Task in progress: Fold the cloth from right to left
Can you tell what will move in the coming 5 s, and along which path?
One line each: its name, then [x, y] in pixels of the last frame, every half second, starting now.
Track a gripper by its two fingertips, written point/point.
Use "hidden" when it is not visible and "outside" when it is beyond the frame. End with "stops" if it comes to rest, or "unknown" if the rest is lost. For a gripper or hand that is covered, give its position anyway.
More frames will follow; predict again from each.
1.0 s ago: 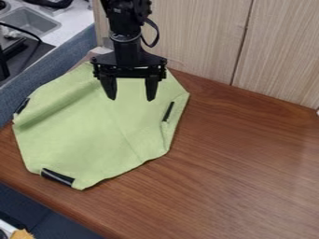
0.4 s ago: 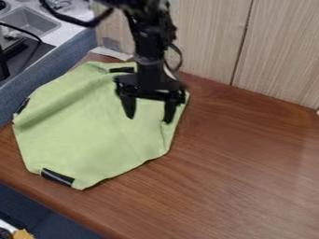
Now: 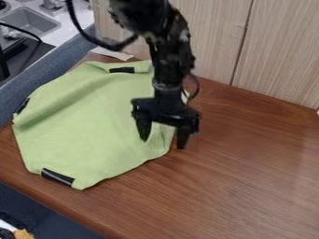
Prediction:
light green cloth: [98, 120] [99, 121] [102, 123] [105, 127] [102, 123] [97, 120] [94, 119] [92, 119] stops
black robot gripper: [145, 141]/[180, 149] [153, 147]/[173, 153] [164, 148]/[172, 151] [172, 142]/[179, 144] [156, 103]/[163, 104] [128, 90]/[138, 91] [106, 98]/[120, 99] [85, 107]/[103, 108] [77, 97]/[101, 98] [72, 82]/[103, 83] [70, 73]/[105, 74]

